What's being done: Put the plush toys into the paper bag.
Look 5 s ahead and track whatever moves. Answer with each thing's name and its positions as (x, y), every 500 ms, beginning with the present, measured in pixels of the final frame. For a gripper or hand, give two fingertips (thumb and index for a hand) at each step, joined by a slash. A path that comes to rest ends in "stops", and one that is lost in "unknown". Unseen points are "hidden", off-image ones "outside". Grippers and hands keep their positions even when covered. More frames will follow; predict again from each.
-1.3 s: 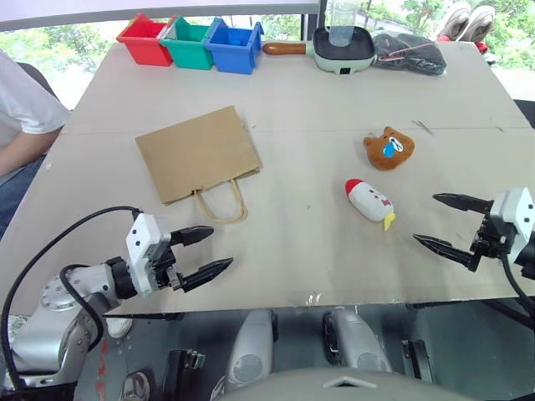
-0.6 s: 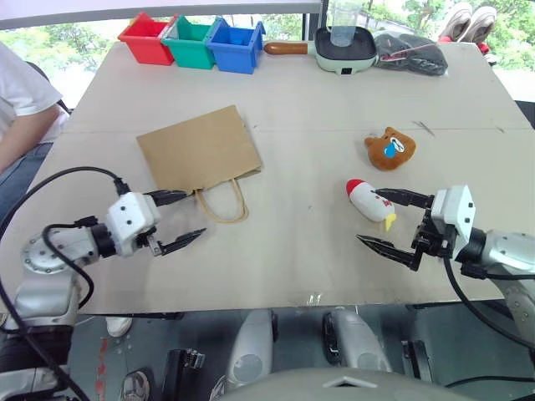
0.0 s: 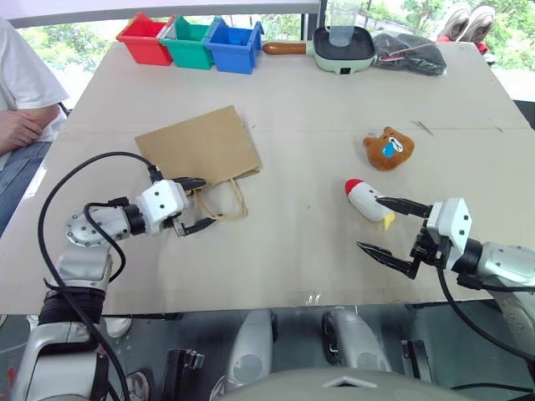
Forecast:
brown paper bag: (199, 154) (199, 154) (199, 154) (199, 154) (199, 154) (198, 150) (197, 140) (196, 132) (196, 132) (196, 132) (237, 184)
left gripper: (206, 181)/(217, 218) (208, 185)/(219, 221) (209, 188)/(220, 224) (209, 189)/(219, 225) (208, 187)/(219, 222) (211, 183)/(223, 219) (206, 176)/(218, 208) (201, 172)/(212, 199) (191, 160)/(206, 195) (202, 165)/(208, 190) (271, 170)/(273, 172)
right gripper: (375, 200)/(356, 242) (374, 197)/(354, 241) (372, 195)/(353, 240) (370, 194)/(351, 240) (369, 198)/(351, 244) (369, 198)/(351, 246) (369, 197)/(351, 245) (369, 195)/(351, 243) (367, 195)/(348, 243) (367, 195)/(347, 241) (335, 176)/(318, 204)
human hand: (37, 119)/(42, 133) (40, 123)/(46, 135) (44, 127)/(50, 137) (47, 129)/(52, 139) (45, 129)/(51, 139) (43, 129)/(49, 138) (45, 129)/(50, 137) (55, 129)/(60, 134) stops

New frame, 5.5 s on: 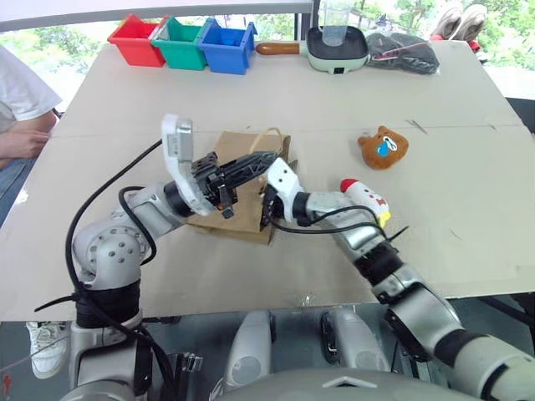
brown paper bag: (241, 186) (224, 184) (224, 181) (224, 178) (226, 175) (228, 175) (230, 175) (232, 175) (236, 180) (241, 184) (240, 184)
white and red plush toy: (365, 200) (360, 200) (362, 200) (363, 200) (364, 200) (334, 183) (305, 166) (269, 157) (262, 174) (256, 190) (254, 188)
brown bear plush toy: (383, 148) (377, 148) (379, 148) (381, 148) (381, 148) (383, 148) (385, 148) (382, 148) (384, 148) (385, 149) (355, 135)
left gripper: (276, 154)/(278, 156) (210, 94)/(213, 98) (218, 100)/(221, 104) (225, 106)/(228, 110) (240, 114)/(242, 118) (242, 111)/(244, 114) (243, 107)/(246, 111) (247, 102)/(249, 105) (242, 109)/(244, 113) (237, 117)/(239, 120) (241, 110)/(244, 114)
right gripper: (240, 192)/(237, 207) (226, 184)/(222, 196) (280, 187)/(271, 203) (334, 190)/(319, 210) (380, 204)/(363, 221) (353, 183)/(342, 198) (326, 163)/(321, 175) (289, 149)/(290, 158) (339, 141)/(332, 152) (388, 134)/(374, 146) (357, 132)/(353, 140)

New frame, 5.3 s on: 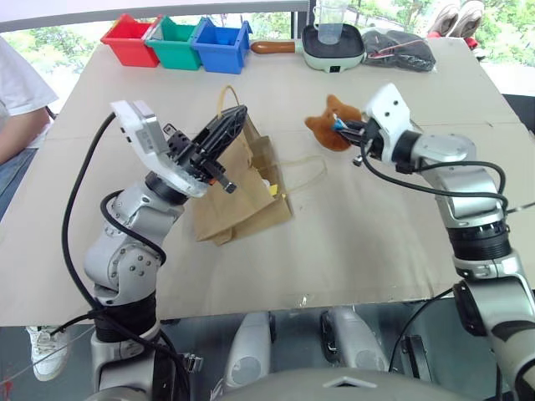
brown paper bag: (241, 184) (234, 190) (222, 195) (212, 204) (224, 217) (224, 215) (227, 201) (258, 166) (292, 163) (295, 162) (297, 160)
white and red plush toy: (254, 185) hidden hidden hidden hidden hidden hidden hidden (303, 163) stops
brown bear plush toy: (334, 124) (257, 184) (242, 185) (234, 185) (246, 188) (245, 190) (245, 181) (259, 159) (284, 162) stops
left gripper: (244, 106)/(247, 109) (255, 96)/(258, 99) (265, 118)/(267, 122) (262, 117)/(265, 121) (242, 121)/(245, 124) (220, 133)/(224, 137) (194, 131)/(198, 135) (186, 91)/(190, 94) (235, 115)/(242, 125) (237, 162)/(254, 183) (259, 174)/(288, 198)
right gripper: (336, 123)/(334, 128) (260, 181)/(262, 190) (245, 188)/(246, 198) (241, 183)/(242, 199) (280, 184)/(277, 207) (308, 186)/(298, 196) (270, 150)/(268, 154) (291, 95)/(288, 101) (342, 136)/(335, 148) (345, 177)/(336, 192) (289, 187)/(286, 193)

